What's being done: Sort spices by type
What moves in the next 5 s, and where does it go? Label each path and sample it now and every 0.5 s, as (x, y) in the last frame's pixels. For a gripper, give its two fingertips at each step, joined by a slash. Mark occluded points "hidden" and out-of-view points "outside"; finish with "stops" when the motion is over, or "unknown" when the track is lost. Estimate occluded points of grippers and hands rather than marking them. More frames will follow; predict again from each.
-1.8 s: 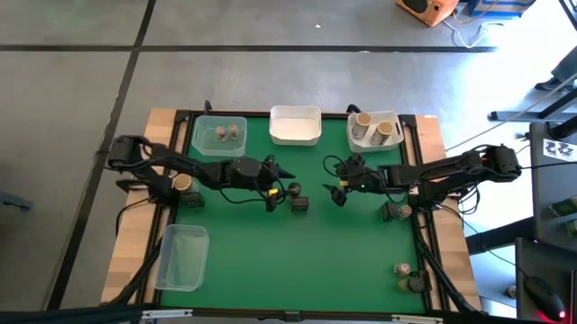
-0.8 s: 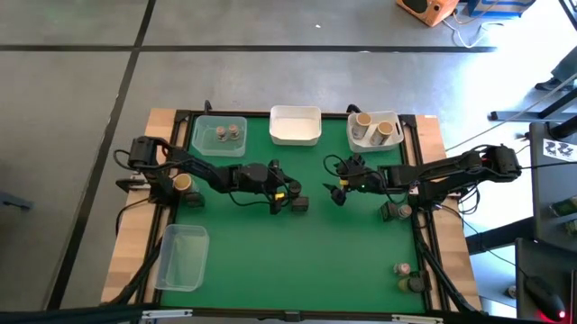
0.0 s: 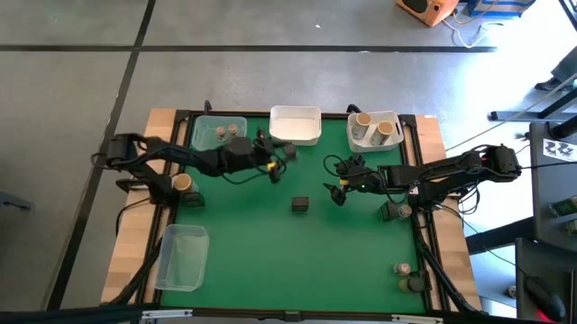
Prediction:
black-capped spice bottle: (289, 154) (283, 122) (282, 122) (280, 127) stops
robot's left gripper: (291, 144)/(295, 155) (282, 115)/(288, 125) (282, 116)/(289, 124) (280, 122)/(286, 129) (279, 121)/(285, 129) (277, 121)/(285, 131) (281, 120)/(287, 131) (296, 162)/(297, 175) (301, 188)/(300, 202) (301, 190)/(300, 204) (300, 196)/(299, 210)

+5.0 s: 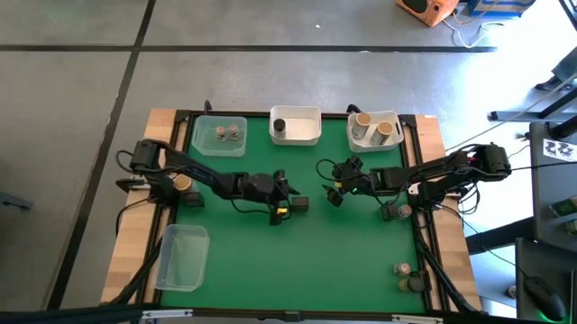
dark rectangular spice tin: (299, 204) (299, 204) (297, 202) (285, 199) (265, 200) (235, 212) (204, 229) (194, 238) stops
robot's left gripper: (300, 196)/(299, 210) (300, 196)/(300, 207) (298, 198)/(297, 204) (284, 194)/(284, 201) (265, 194)/(264, 201) (232, 202)/(232, 208) (203, 222)/(202, 228) (194, 230)/(193, 237) (194, 233)/(193, 240) stops

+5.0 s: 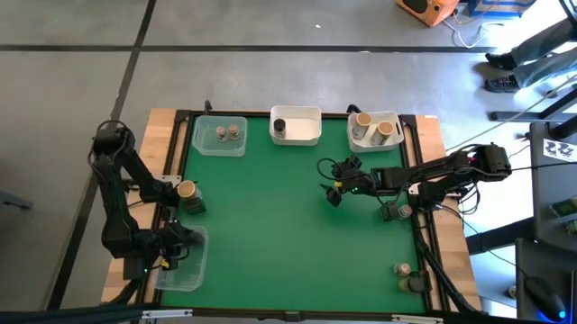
robot's left gripper: (193, 233)/(194, 244) (189, 233)/(188, 247) (205, 212)/(206, 225) (215, 175)/(221, 187) (224, 149)/(232, 162) (195, 166)/(207, 175) (186, 174)/(199, 184) (185, 180)/(197, 191) (182, 184)/(194, 195) (186, 182)/(198, 193) (192, 180)/(202, 193)

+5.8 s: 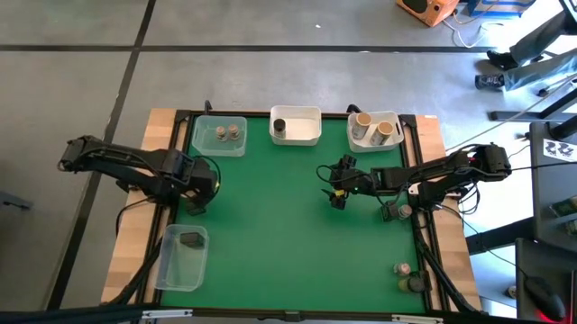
tan-lidded spice canister: (190, 191) (191, 190) (192, 190) (199, 188) (214, 184) (244, 182) (273, 186) stops
robot's left gripper: (187, 179)/(202, 195) (186, 181)/(203, 195) (186, 186)/(200, 198) (193, 184)/(203, 195) (221, 177)/(230, 189) (245, 174)/(252, 187) (268, 178)/(272, 192) (270, 174)/(275, 192) (257, 174)/(260, 193) (256, 187)/(259, 205) (258, 187)/(262, 205)
robot's right gripper: (322, 189)/(328, 168) (322, 188)/(328, 168) (322, 188)/(328, 168) (322, 186)/(329, 165) (320, 185)/(327, 165) (319, 186)/(326, 165) (320, 186)/(326, 165) (319, 186)/(326, 165) (313, 194)/(317, 173) (288, 197)/(291, 175) (266, 193)/(272, 172)

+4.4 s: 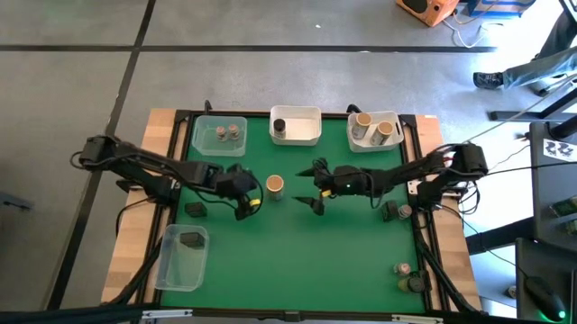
tan-lidded spice canister: (275, 187) (275, 187) (274, 187) (281, 179) (305, 160) (345, 142) (359, 138) (365, 138) stops
robot's right gripper: (294, 197)/(297, 175) (268, 194)/(273, 173) (266, 193)/(271, 173) (273, 184)/(277, 168) (297, 163)/(303, 148) (340, 139)/(351, 127) (358, 129)/(372, 121) (358, 129)/(372, 123) (360, 134)/(374, 129) stops

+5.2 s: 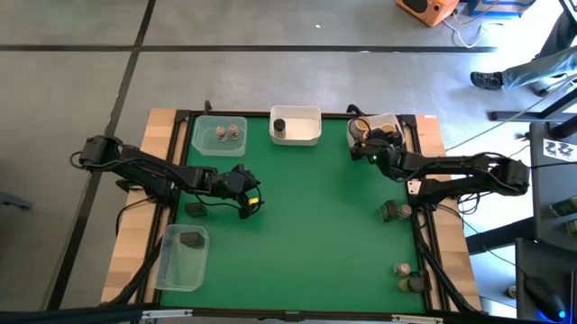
robot's right gripper: (358, 135)/(376, 129) (356, 139)/(372, 127) (355, 185)/(366, 172) (373, 208)/(389, 199) (382, 215)/(400, 207) (379, 216)/(389, 210) (358, 206)/(362, 200) (321, 199)/(322, 191) (310, 197)/(310, 190) (308, 204)/(308, 195) (308, 204)/(307, 189)

